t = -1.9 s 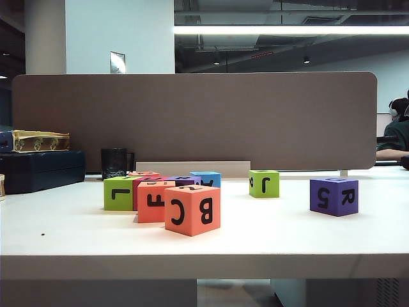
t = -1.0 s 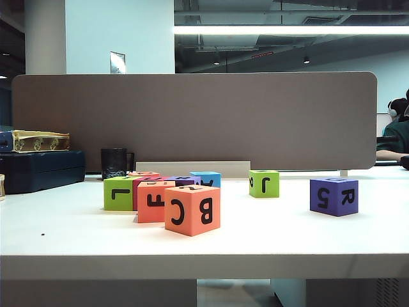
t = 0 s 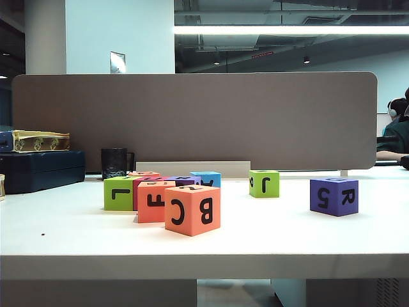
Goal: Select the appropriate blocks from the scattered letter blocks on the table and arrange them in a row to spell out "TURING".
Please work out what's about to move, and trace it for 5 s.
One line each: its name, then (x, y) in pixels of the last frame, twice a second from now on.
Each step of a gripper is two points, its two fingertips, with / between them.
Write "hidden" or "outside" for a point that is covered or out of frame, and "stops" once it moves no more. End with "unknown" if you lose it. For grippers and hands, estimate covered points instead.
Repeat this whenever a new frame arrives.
robot's left gripper: outside outside outside outside outside outside outside outside outside outside (37, 32)/(38, 32)

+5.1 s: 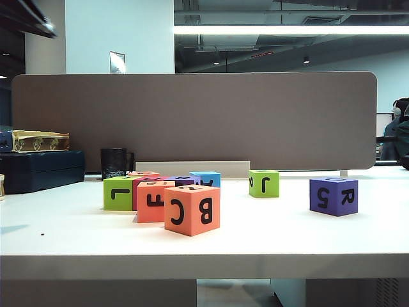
robot's left gripper: (53, 35)/(53, 34) (123, 57)/(123, 57) (157, 59)/(158, 59) (183, 93)/(184, 92) (195, 105)/(196, 105) (197, 138)/(197, 138) (191, 139)/(217, 144) (197, 169)/(219, 179) (200, 170)/(221, 181) (196, 155)/(213, 164) (191, 163)/(206, 176)

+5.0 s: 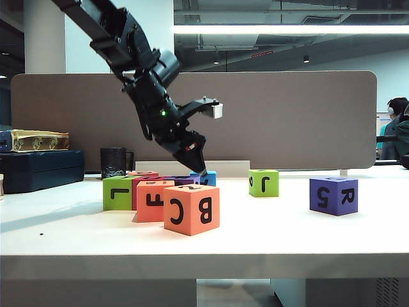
light blue letter block: (203, 185) (203, 185) (203, 185) (216, 173) (233, 143) (237, 151) (236, 171) (238, 186) (244, 189) (256, 192) (266, 198)
robot's left gripper: (191, 162)/(206, 175) (199, 170)/(214, 183) (202, 173)/(211, 181) (212, 161)/(224, 167) (223, 134)/(244, 134) (217, 149)/(244, 145) (216, 160)/(244, 156) (221, 178)/(250, 176) (228, 180)/(259, 177) (231, 182)/(274, 179) (241, 183)/(283, 184)

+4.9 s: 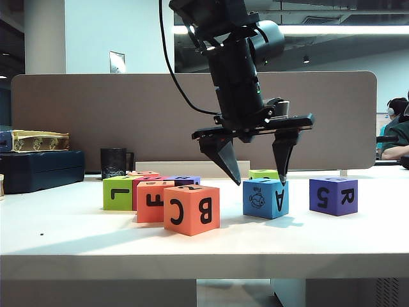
light blue letter block: (266, 198) (266, 198) (262, 198) (257, 197) (244, 190) (238, 192) (237, 195) stops
robot's left gripper: (240, 183)/(283, 183) (241, 189)/(282, 192) (247, 195)/(277, 198) (240, 195)/(271, 196) (227, 188)/(257, 189) (221, 193)/(252, 193) (216, 193)/(259, 192) (218, 146)/(260, 145) (236, 125)/(268, 122) (242, 171)/(271, 177) (248, 162)/(275, 172)

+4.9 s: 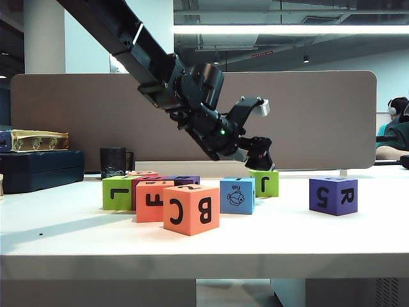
green block marked J and 9: (264, 184) (264, 184) (263, 183) (260, 179) (264, 183) (285, 187) (289, 187) (289, 186) (289, 180) (288, 175) (285, 145)
robot's left gripper: (247, 158)/(274, 167) (252, 166)/(276, 175) (255, 160)/(278, 164) (243, 170)/(265, 173) (251, 171)/(273, 174) (277, 166)/(302, 167) (273, 160)/(300, 162) (272, 167)/(298, 175) (280, 175)/(302, 182) (286, 176)/(303, 181) (268, 137)/(289, 135)

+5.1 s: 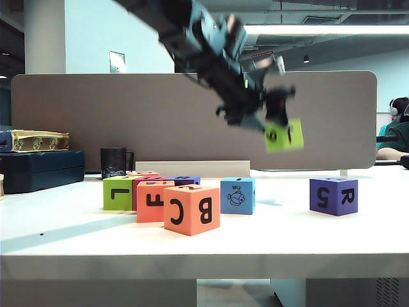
green block marked J and 9: (284, 136) (286, 147) (287, 163) (283, 181) (284, 192) (287, 198) stops
purple block marked R and 5: (334, 197) (334, 197) (334, 197) (334, 197) (334, 197) (334, 197) (334, 197) (334, 197) (334, 197) (335, 197) (349, 185)
robot's left gripper: (268, 128)/(289, 125) (264, 134)/(291, 126) (267, 154)/(299, 148) (262, 173)/(294, 169) (264, 187)/(298, 185) (260, 193)/(304, 190) (265, 176)/(310, 173) (292, 157)/(329, 160) (314, 175)/(361, 179) (318, 187)/(360, 193) (333, 185)/(366, 187)

